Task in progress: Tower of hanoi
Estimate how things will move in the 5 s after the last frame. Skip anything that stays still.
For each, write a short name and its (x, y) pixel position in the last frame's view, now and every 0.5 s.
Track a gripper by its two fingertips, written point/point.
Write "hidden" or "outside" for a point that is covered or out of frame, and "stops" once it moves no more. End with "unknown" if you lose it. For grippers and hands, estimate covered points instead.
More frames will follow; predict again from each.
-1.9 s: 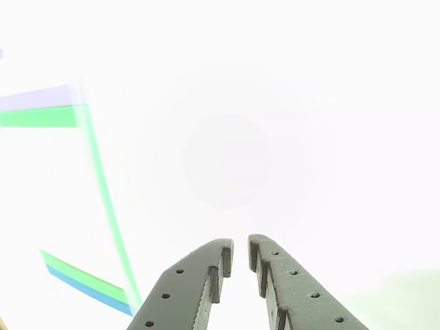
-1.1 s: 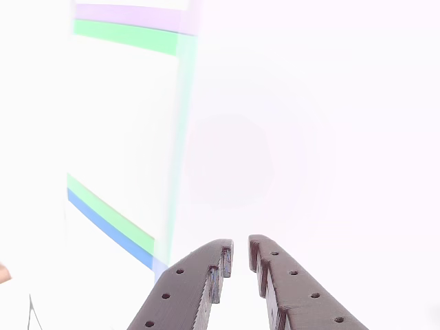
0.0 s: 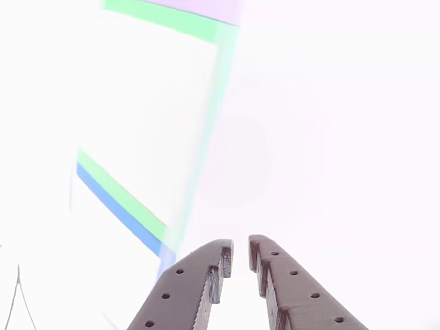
small blue cube: hidden hidden (338, 90) (280, 124) (206, 122) (154, 145) (131, 189) (148, 223) (167, 235) (184, 248) (207, 258)
green cube: hidden hidden (333, 107) (275, 134) (204, 132) (154, 159) (134, 209) (152, 248) (171, 264) (187, 279) (206, 291)
robot gripper: (229, 242)/(253, 238) (229, 242)/(253, 238) (227, 242)/(253, 238) (182, 240)/(253, 238) (113, 241)/(253, 238) (84, 243)/(253, 238) (81, 243)/(253, 238) (79, 243)/(253, 238) (75, 243)/(253, 238) (77, 243)/(253, 238) (93, 242)/(253, 238)

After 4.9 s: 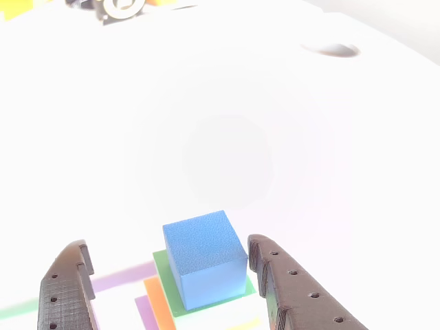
small blue cube: (206, 260) (211, 249) (214, 243) (214, 243) (214, 243) (214, 243) (214, 243) (214, 243) (214, 242) (214, 242) (207, 261)
green cube: (206, 291) (209, 288) (211, 286) (208, 316) hidden hidden (378, 159) hidden hidden hidden hidden
robot gripper: (82, 243)/(253, 238) (139, 240)/(254, 238) (174, 239)/(254, 238) (174, 239)/(254, 238) (174, 239)/(254, 238) (174, 239)/(254, 238) (174, 239)/(254, 238) (174, 238)/(254, 238) (174, 238)/(254, 237) (174, 238)/(254, 237) (145, 239)/(254, 237)

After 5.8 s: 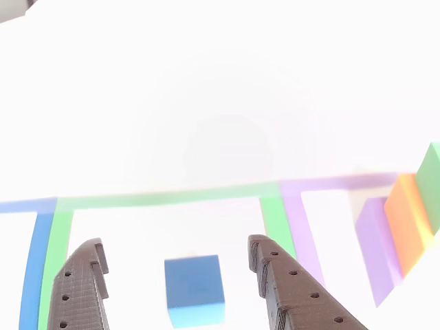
small blue cube: (195, 291) (158, 249) (99, 203) (43, 249) (1, 324) hidden hidden hidden hidden hidden hidden
green cube: (439, 189) (347, 184) (213, 129) (117, 156) (96, 222) (115, 247) (112, 249) (133, 246) (159, 251) (185, 256) (201, 258)
robot gripper: (98, 241)/(253, 238) (196, 241)/(253, 238) (215, 242)/(253, 238) (124, 241)/(253, 238) (37, 252)/(253, 238) (26, 255)/(253, 238) (23, 256)/(253, 238) (38, 253)/(253, 238) (78, 248)/(253, 238) (117, 242)/(254, 238) (141, 239)/(254, 238)

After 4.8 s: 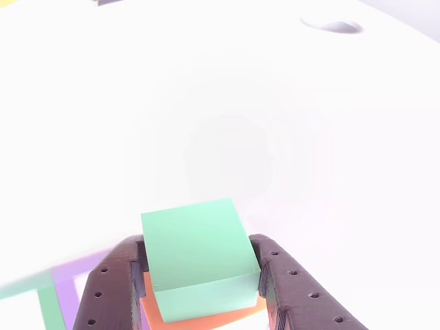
small blue cube: hidden hidden hidden hidden hidden (330, 242) (380, 279) (424, 315) hidden hidden hidden
green cube: (201, 259) (201, 256) (201, 253) (201, 252) (201, 252) (201, 252) (201, 252) (201, 252) (201, 252) (201, 252) (194, 245)
robot gripper: (140, 239)/(254, 238) (143, 239)/(254, 238) (145, 239)/(255, 238) (146, 239)/(255, 238) (146, 239)/(255, 238) (146, 239)/(255, 237) (146, 239)/(255, 237) (146, 238)/(255, 237) (146, 238)/(255, 237) (146, 238)/(255, 237) (121, 239)/(252, 237)

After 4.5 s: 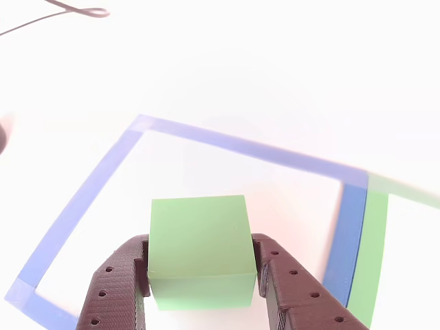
small blue cube: hidden hidden hidden (341, 280) (278, 184) (219, 151) (169, 188) (163, 220) (169, 244) (177, 252) (187, 257)
green cube: (201, 252) (194, 245) (198, 297) (167, 258) (136, 173) (81, 165) (14, 217) hidden hidden hidden hidden
robot gripper: (146, 238)/(255, 237) (121, 239)/(252, 237) (65, 246)/(252, 237) (183, 242)/(252, 238) (213, 241)/(253, 238) (154, 239)/(253, 238) (71, 246)/(253, 237) (54, 247)/(253, 237) (54, 247)/(252, 237) (57, 247)/(252, 237) (74, 245)/(253, 237)

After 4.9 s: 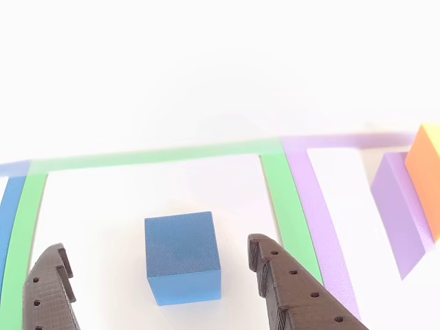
small blue cube: (183, 258) (203, 254) (214, 251) stops
green cube: hidden hidden hidden (0, 297) (29, 263) (113, 174) (174, 169) (199, 198) (205, 232) (212, 267) (206, 274)
robot gripper: (60, 246)/(252, 237) (130, 241)/(254, 237) (172, 238)/(256, 237) stops

